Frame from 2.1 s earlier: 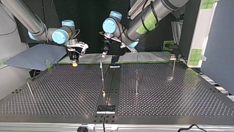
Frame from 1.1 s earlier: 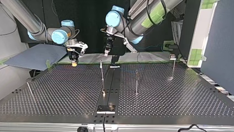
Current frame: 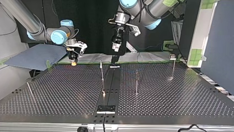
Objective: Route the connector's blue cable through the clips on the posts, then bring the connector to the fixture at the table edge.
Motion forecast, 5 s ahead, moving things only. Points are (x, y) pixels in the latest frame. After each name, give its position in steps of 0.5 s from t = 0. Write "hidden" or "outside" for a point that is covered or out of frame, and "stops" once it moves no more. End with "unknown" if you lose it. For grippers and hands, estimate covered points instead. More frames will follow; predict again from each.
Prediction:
yellow connector: (74, 64) (74, 65) (74, 65) (74, 65) (74, 65) (73, 65) (63, 70) (50, 75) (38, 77) (30, 78) (26, 80)
thin blue cable: (116, 66) (116, 66) (116, 66) (116, 66) (116, 66) (116, 66) (112, 65) (107, 64) (102, 63) (99, 64) (97, 64)
robot's left gripper: (115, 50) (120, 46) (126, 41) (131, 32) (134, 27) (133, 30) (133, 30) (134, 30) (134, 31) (136, 31) (136, 32)
robot's right gripper: (75, 62) (75, 62) (75, 62) (75, 63) (75, 62) (74, 63) (65, 67) (50, 74) (39, 75) (30, 76) (29, 78)

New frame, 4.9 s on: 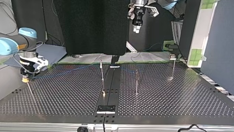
yellow connector: (25, 80) (27, 79) (30, 78) (31, 78) (31, 77) (29, 77) (27, 78) (27, 79) stops

